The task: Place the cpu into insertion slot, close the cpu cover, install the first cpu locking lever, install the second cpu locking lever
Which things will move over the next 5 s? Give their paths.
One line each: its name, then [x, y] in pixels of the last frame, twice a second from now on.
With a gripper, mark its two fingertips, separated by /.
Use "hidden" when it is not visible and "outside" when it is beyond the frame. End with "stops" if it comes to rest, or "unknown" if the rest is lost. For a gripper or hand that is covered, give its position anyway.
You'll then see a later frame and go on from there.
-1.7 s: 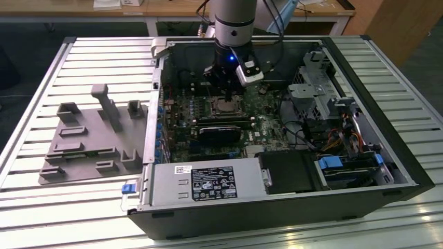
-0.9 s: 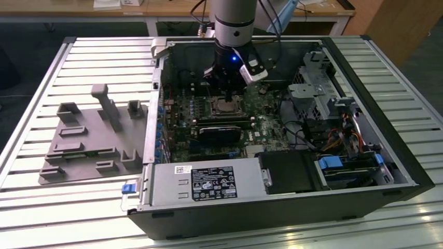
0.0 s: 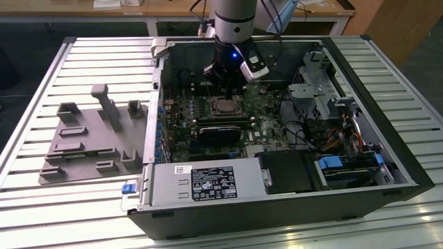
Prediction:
gripper: [228, 100]/[228, 100] [228, 98]/[228, 98] [228, 98]/[228, 98] [228, 98]/[228, 98] [227, 98]/[227, 98] [224, 98]/[224, 98] [219, 99]/[219, 99] [214, 99]/[214, 99] [208, 99]/[208, 99] [204, 99]/[204, 99] [204, 98]/[204, 98]

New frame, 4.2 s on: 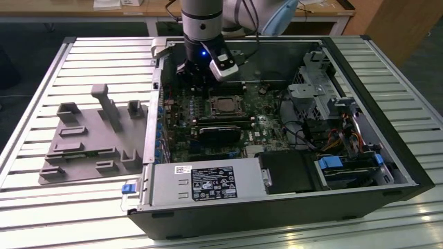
gripper: [206, 99]/[206, 99] [204, 99]/[204, 99] [204, 97]/[204, 97] [204, 95]/[204, 95] [203, 94]/[203, 94] [202, 91]/[202, 91] [200, 87]/[200, 87] [199, 84]/[199, 84] [200, 84]/[200, 84] [202, 84]/[202, 84] [205, 83]/[205, 83]

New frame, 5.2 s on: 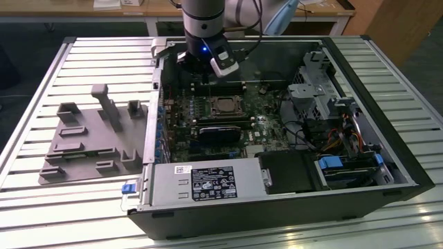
metal cpu locking lever: [210, 89] [216, 90] [221, 91] stops
gripper: [206, 83]/[206, 83] [211, 83]/[211, 83] [213, 83]/[213, 83] [213, 83]/[213, 83] [216, 83]/[216, 83] [218, 84]/[218, 84] [221, 85]/[221, 85] [222, 86]/[222, 86] [223, 88]/[223, 88] stops

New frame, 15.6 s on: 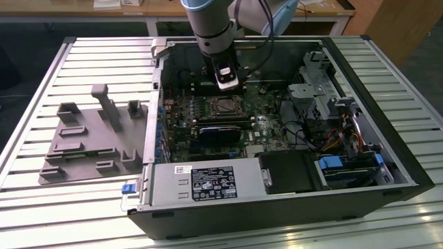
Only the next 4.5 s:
gripper: [230, 95]/[230, 95] [230, 93]/[230, 93] [230, 93]/[230, 93] [230, 93]/[230, 93] [230, 95]/[230, 95] [229, 98]/[229, 98] [228, 100]/[228, 100] [228, 103]/[228, 103] stops

